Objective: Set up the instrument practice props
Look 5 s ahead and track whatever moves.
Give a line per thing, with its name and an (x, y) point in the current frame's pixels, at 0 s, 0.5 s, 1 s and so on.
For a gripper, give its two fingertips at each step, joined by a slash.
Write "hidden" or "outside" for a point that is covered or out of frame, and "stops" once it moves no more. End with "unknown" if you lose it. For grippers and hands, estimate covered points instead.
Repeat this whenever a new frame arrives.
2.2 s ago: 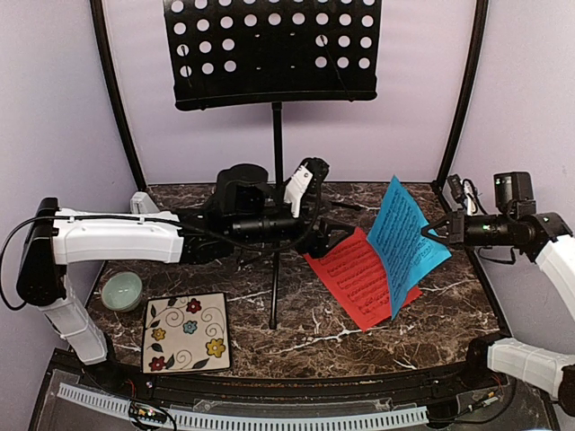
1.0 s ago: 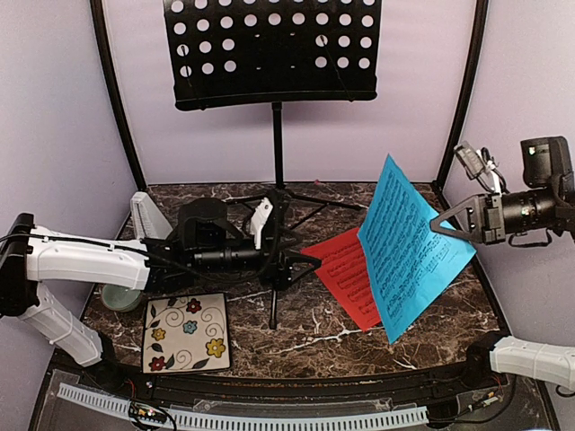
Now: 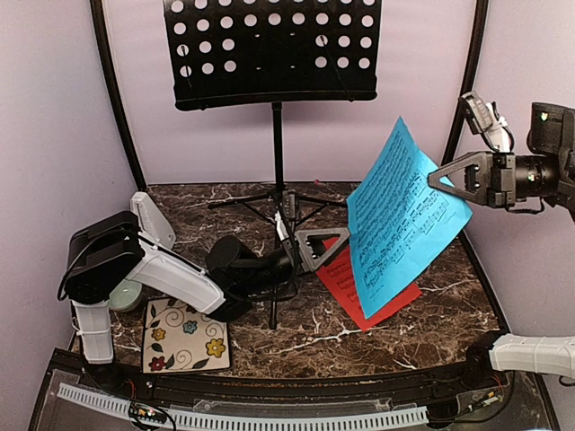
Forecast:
blue sheet music: (402, 217) (408, 222) (406, 228) (397, 223) (403, 223) (398, 224) (372, 224) (344, 223) (332, 231) (341, 217) (344, 163)
robot's left gripper: (352, 235)/(347, 232) (366, 247)/(364, 240) (358, 241)/(356, 236) (346, 215)/(345, 214) (359, 223)/(357, 220) (354, 218)/(354, 218) (324, 192)/(324, 193) (300, 212)/(300, 213) (290, 218)/(290, 219) (285, 192)/(285, 193) (271, 159)/(277, 166)
robot's right gripper: (429, 179)/(429, 179) (431, 180)/(431, 180) (432, 202)/(432, 202) (429, 207)/(429, 207) (430, 202)/(430, 202) (430, 211)/(430, 211) (415, 220)/(422, 216) (398, 214)/(402, 205) (387, 211)/(385, 201) (376, 212)/(371, 204) (384, 148)/(384, 148)

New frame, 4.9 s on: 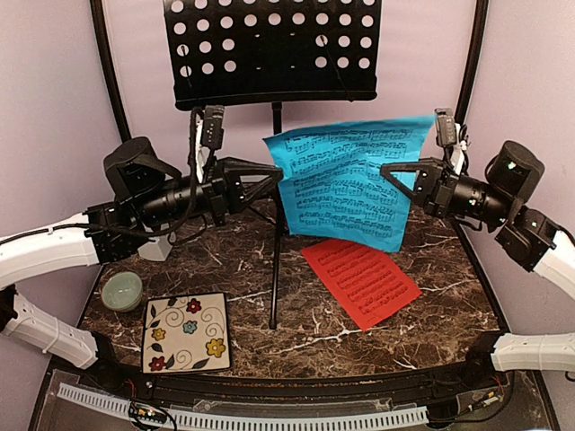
blue sheet music: (349, 181) (330, 109) (303, 50) (278, 45) (271, 33) (267, 29) (253, 34) (235, 40) (226, 38) (219, 51) (213, 56)
robot's left gripper: (280, 172)/(280, 172) (188, 93)/(208, 95) (157, 63)/(180, 60) (173, 74)/(189, 72) (190, 68)/(199, 67) (187, 74)/(189, 74) (192, 73)/(194, 73) (197, 73)/(199, 73) (202, 71)/(203, 71) (202, 70)/(207, 70) (195, 72)/(207, 73)
robot's right gripper: (382, 169)/(382, 169) (382, 83)/(382, 83) (339, 19)/(339, 19) (302, 23)/(302, 23) (308, 2)/(308, 2) (298, 13)/(298, 13) (291, 13)/(291, 13) (259, 31)/(259, 31) (256, 16)/(256, 16) (245, 33)/(251, 25) (241, 35)/(262, 12)

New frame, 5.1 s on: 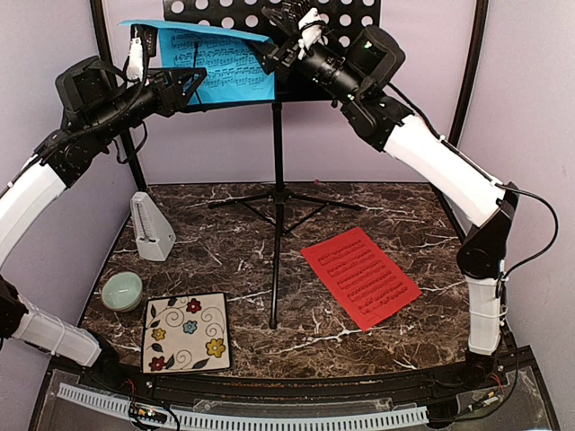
blue sheet music: (212, 56) (214, 51) (216, 42) (216, 39) (216, 36) (217, 39) (216, 45) (210, 51) (206, 56) (209, 53) (218, 46)
robot's left gripper: (193, 71)/(206, 72) (188, 52)/(198, 53) (189, 3)/(200, 0) (186, 6)/outside outside outside outside (153, 19)/(180, 12) (155, 4)/(191, 15) outside/(189, 2) outside
robot's right gripper: (242, 35)/(264, 12) (239, 40)/(266, 13) (241, 62)/(276, 27) (260, 48)/(298, 18) (273, 53)/(310, 26) (285, 47)/(322, 22) (295, 42)/(333, 20) (297, 49)/(330, 29) (291, 71)/(321, 49) stops

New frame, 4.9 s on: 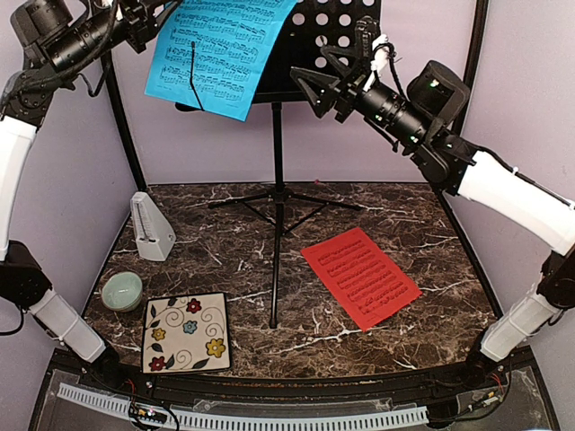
blue sheet music: (218, 47) (216, 42) (209, 39) (203, 37) (204, 42) (202, 51) (188, 75) (186, 78) stops
red sheet music: (360, 277) (360, 277) (360, 277) (360, 277) (360, 277) (360, 277) (360, 277) (360, 277) (360, 277) (358, 277) (347, 286)
robot's left gripper: outside outside outside outside outside (126, 14)/(162, 13) (127, 96)/(161, 101) (178, 226)/(200, 237) (268, 277)/(287, 303) (320, 299)/(334, 327) (326, 314)/(336, 346)
robot's right gripper: (294, 71)/(322, 49) (295, 74)/(324, 52) (295, 75)/(324, 53) (295, 75)/(324, 53) (295, 75)/(324, 53) (294, 75)/(323, 54) (312, 80)/(341, 59) (353, 180)/(376, 171) (378, 242)/(396, 245) (370, 274)/(381, 277) (352, 292)/(360, 295)

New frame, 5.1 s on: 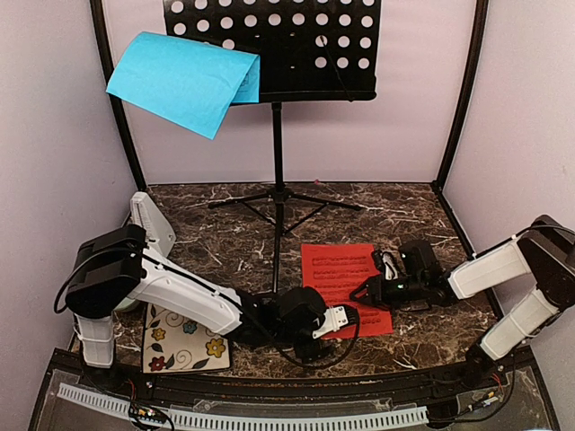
red sheet music: (343, 289) (345, 285) (350, 278) (358, 281) (357, 281) (353, 280) (351, 279) (350, 279) (354, 275) (363, 269) (400, 215)
robot's left gripper: (325, 319)/(334, 350) (329, 304)/(333, 328) (337, 308)/(339, 325) (342, 321)/(345, 335) (339, 291)/(346, 302) (332, 294)/(340, 301) (335, 294)/(343, 301) (335, 294)/(343, 301) (338, 294)/(346, 301) (330, 287)/(345, 304) (314, 237)/(333, 263)
robot's right gripper: (351, 297)/(359, 300) (351, 297)/(359, 300) (351, 298)/(361, 302) (381, 259)/(399, 271) (393, 284)/(410, 298) (382, 281)/(391, 293) (384, 274)/(395, 288) (381, 278)/(393, 290) (367, 271)/(373, 281) (385, 270)/(385, 270) (414, 221)/(414, 220)

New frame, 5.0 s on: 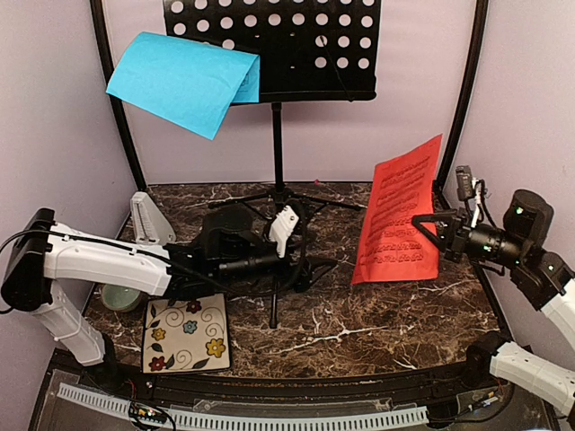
blue sheet music: (185, 79) (185, 79) (185, 79) (185, 79) (185, 79) (185, 79) (179, 76) (172, 72) (178, 76) stops
red sheet music: (400, 215) (397, 202) (387, 204) (362, 160) (282, 53) (234, 24) (239, 19) (247, 18) (255, 18) (271, 16) (268, 13)
robot's left gripper: (316, 238)/(336, 264) (314, 261)/(326, 292) (349, 241)/(351, 265) (333, 187)/(333, 188) (249, 47)/(250, 47) (204, 17)/(205, 17) (214, 17)/(215, 17) (216, 14)/(217, 14) (230, 17)/(231, 17) (240, 14)/(241, 14) (237, 11)/(238, 11)
robot's right gripper: (412, 220)/(412, 220) (435, 228)/(435, 228) (441, 239)/(441, 239) (422, 203)/(423, 193) (398, 89)/(407, 90) (352, 63)/(365, 66) (322, 61)/(336, 63) (326, 65)/(327, 65) (332, 66)/(333, 66) (335, 68)/(336, 67) (337, 68)/(337, 68)

